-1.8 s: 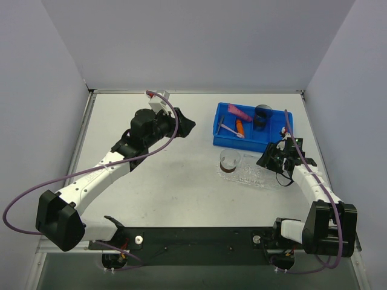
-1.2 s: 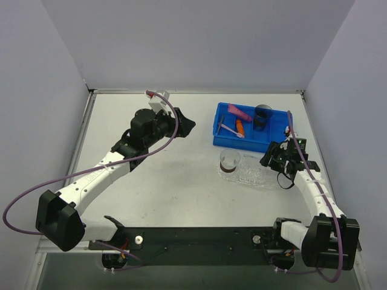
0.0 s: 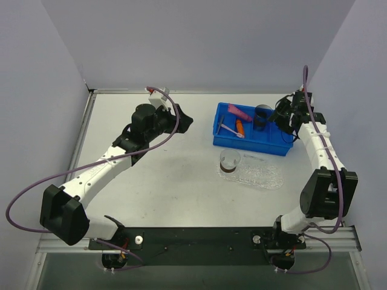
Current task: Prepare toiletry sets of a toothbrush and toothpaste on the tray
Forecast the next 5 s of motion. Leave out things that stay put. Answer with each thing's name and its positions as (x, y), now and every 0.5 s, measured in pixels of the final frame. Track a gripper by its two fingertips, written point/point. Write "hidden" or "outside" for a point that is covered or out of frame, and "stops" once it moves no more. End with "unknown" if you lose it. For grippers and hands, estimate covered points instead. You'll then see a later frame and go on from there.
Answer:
smoky glass cup with brown band: (261, 117) (261, 117) (261, 117) (261, 117) (261, 118) (261, 115) (258, 101) (250, 107) (242, 125) (237, 137) (236, 141)
robot's left gripper: (178, 118)/(192, 119) (173, 116)/(187, 117) (173, 115)/(187, 115) (173, 115)/(186, 115) (171, 114)/(184, 114) (171, 114)/(184, 114) (171, 114)/(184, 114) (185, 116)/(198, 118) (211, 118)/(224, 121) (223, 122)/(236, 128) (228, 133)/(235, 137)
robot's right gripper: (269, 120)/(279, 127) (270, 113)/(278, 120) (268, 116)/(275, 122) (269, 115)/(274, 119) (267, 120)/(269, 121) (267, 117)/(269, 118) (265, 103)/(267, 104) (258, 105)/(260, 106) (249, 122)/(251, 122) (242, 134)/(244, 133) (242, 136)/(244, 135)

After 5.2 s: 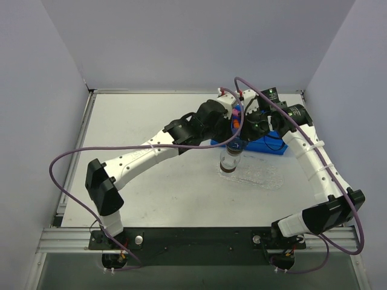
smoky glass cup with brown band: (236, 141) (233, 140) (228, 138) (225, 139) (224, 139) (226, 136) (246, 134) (272, 134) (281, 158) (284, 160) (282, 165)
robot's left gripper: (231, 134)/(231, 134) (228, 136)/(228, 136) (219, 131)/(219, 131) (215, 133)/(215, 133) (215, 132)/(215, 132) (217, 130)/(217, 130) (218, 121)/(232, 122) (194, 116)/(210, 117) (178, 121)/(194, 121) stops
robot's right gripper: (242, 138)/(244, 137) (239, 134)/(250, 131) (236, 131)/(248, 131) (232, 133)/(242, 133) (228, 137)/(233, 137) (232, 135)/(234, 135) (246, 127)/(248, 127) (284, 137)/(286, 138) (290, 160)/(292, 161) (293, 161)/(296, 162) (289, 169)/(292, 170)

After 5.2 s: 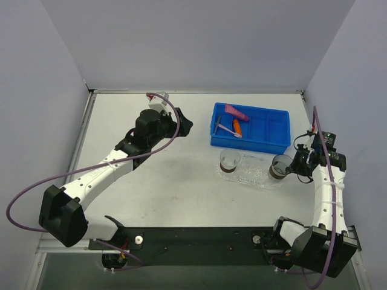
robot's left gripper: (176, 123)/(192, 123) (177, 123)/(192, 123) (177, 124)/(192, 124) (176, 124)/(192, 123) (176, 123)/(191, 123) (175, 123)/(190, 122) (175, 123)/(190, 122) (175, 123)/(190, 122) (175, 123)/(190, 122) (189, 114)/(204, 115) (215, 106)/(227, 107)
robot's right gripper: (289, 169)/(291, 170) (288, 167)/(290, 168) (287, 168)/(289, 169) (286, 169)/(288, 170) (286, 170)/(288, 171) (286, 171)/(289, 172) (284, 171)/(287, 172) (282, 170)/(289, 173) (281, 168)/(295, 173) (291, 156)/(306, 161) (285, 140)/(300, 144)

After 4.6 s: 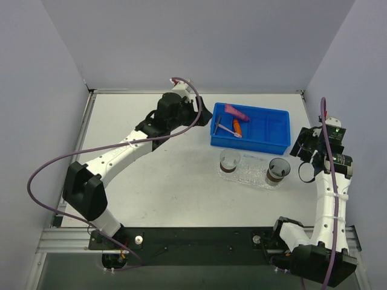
pink toothpaste tube: (236, 112) (236, 112) (236, 112) (236, 112) (236, 112) (236, 112) (236, 112) (237, 111) (237, 105) (240, 99) (237, 136)
robot's left gripper: (197, 113)/(211, 115) (220, 105)/(230, 105) (222, 115)/(230, 114) (222, 118)/(230, 116) (224, 114)/(231, 112) (223, 111)/(230, 109) (227, 110)/(229, 109) (230, 108)/(230, 108) (231, 99)/(231, 99) (230, 94)/(230, 94) (228, 128)/(228, 128)
robot's right gripper: (293, 150)/(309, 155) (285, 138)/(298, 143) (284, 141)/(296, 145) (284, 141)/(296, 146) (283, 144)/(294, 148) (282, 144)/(293, 149) (281, 146)/(293, 150) (281, 146)/(293, 150) (281, 144)/(296, 149) (273, 127)/(287, 129) (257, 122)/(264, 122)

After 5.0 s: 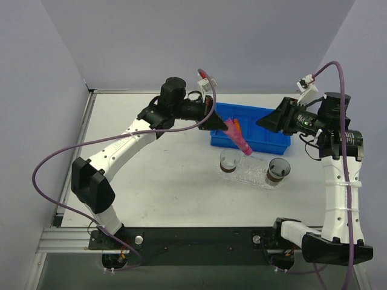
pink toothpaste tube: (237, 137) (245, 159) (246, 162) (246, 162) (247, 159) (247, 150) (244, 140) (242, 140) (235, 144) (230, 155) (230, 161)
robot's left gripper: (228, 127)/(228, 127) (237, 146)/(237, 146) (238, 148)/(238, 148) (238, 147)/(238, 147) (239, 147)/(239, 147) (239, 134)/(242, 137) (245, 127)/(245, 127) (244, 127)/(244, 127) (237, 133)/(237, 133) (234, 143)/(234, 143) (236, 150)/(236, 151)
robot's right gripper: (257, 122)/(265, 122) (239, 135)/(242, 135) (238, 139)/(239, 140) (237, 141)/(239, 142) (238, 142)/(239, 142) (244, 130)/(245, 130) (244, 117)/(246, 117) (245, 118)/(246, 118) (237, 128)/(241, 128) (237, 138)/(240, 138) (234, 144)/(236, 144)

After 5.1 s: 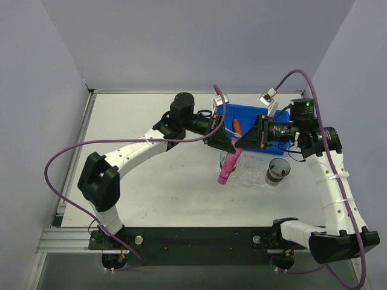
pink toothpaste tube: (230, 161) (238, 160) (261, 155) (267, 159) (267, 155) (267, 152) (266, 153) (265, 154) (263, 156) (261, 160) (261, 161)
robot's left gripper: (236, 151)/(236, 151) (237, 145)/(239, 148) (204, 118)/(215, 121) (185, 109)/(199, 110) stops
robot's right gripper: (235, 144)/(236, 144) (240, 144)/(242, 144) (267, 143)/(269, 142) (273, 148)/(275, 149) (273, 146)/(275, 146) (272, 144)/(274, 144) (270, 145)/(272, 145) (269, 145)/(271, 146) (266, 147)/(268, 147) (263, 150)/(265, 150) (263, 151)/(265, 151)

